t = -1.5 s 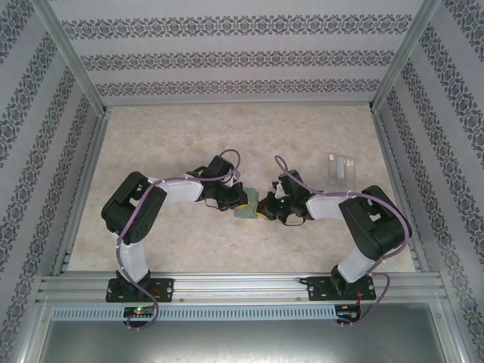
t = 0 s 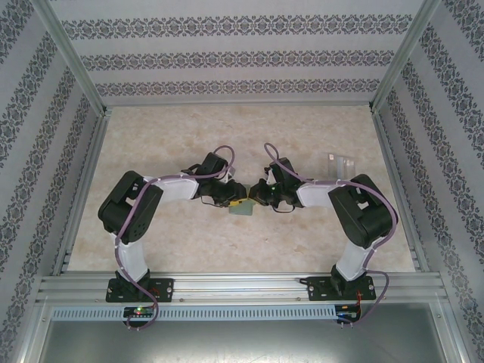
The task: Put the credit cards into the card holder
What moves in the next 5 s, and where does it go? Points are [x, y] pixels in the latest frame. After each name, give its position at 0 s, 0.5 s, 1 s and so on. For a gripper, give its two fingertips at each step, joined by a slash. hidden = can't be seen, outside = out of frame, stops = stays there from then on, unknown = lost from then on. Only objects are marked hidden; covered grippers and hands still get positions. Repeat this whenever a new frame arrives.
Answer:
robot's left gripper: [241, 201]/[247, 198] [226, 190]/[232, 187] [224, 195]/[229, 193] stops
robot's right gripper: [249, 197]/[250, 198] [246, 195]/[249, 197] [238, 192]/[246, 193] [244, 200]/[252, 200] [241, 196]/[248, 196] [246, 197]/[246, 197] [245, 195]/[246, 195] [242, 195]/[249, 194] [241, 196]/[249, 195] [245, 196]/[247, 195] [244, 192]/[245, 192]

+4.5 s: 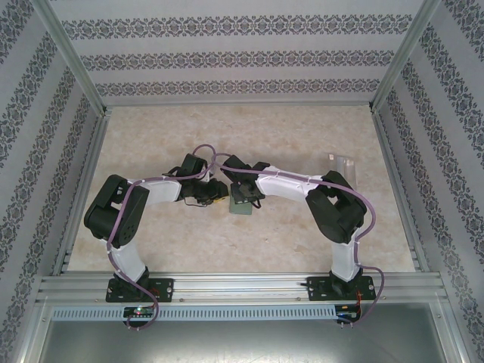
robot's left gripper: [224, 197]/[228, 195] [224, 197]/[228, 195] [224, 197]/[229, 195] [225, 197]/[229, 195] [225, 197]/[229, 195] [225, 197]/[229, 195] [225, 197]/[228, 195] [224, 197]/[228, 195] [224, 197]/[228, 194] [202, 174]/[220, 169] [158, 165]/[186, 168]
robot's right gripper: [245, 196]/[247, 195] [245, 192]/[245, 192] [240, 193]/[241, 193] [239, 195]/[240, 195] [238, 196]/[239, 196] [240, 195]/[240, 195] [239, 194]/[239, 194] [240, 192]/[241, 192] [237, 191]/[244, 193] [247, 167]/[270, 167] [293, 169]/[323, 165]

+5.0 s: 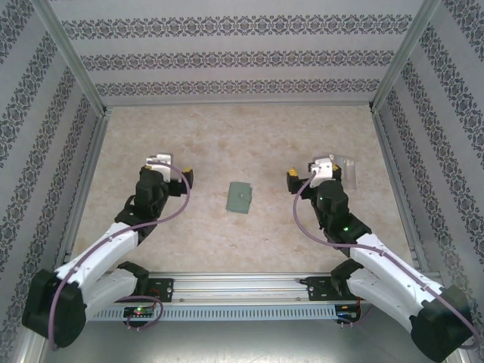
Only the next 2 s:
robot's left gripper: [158, 165]/[186, 168] [143, 171]/[169, 173] stops
robot's right gripper: [294, 169]/[324, 165] [311, 174]/[338, 173] [313, 167]/[339, 167] stops

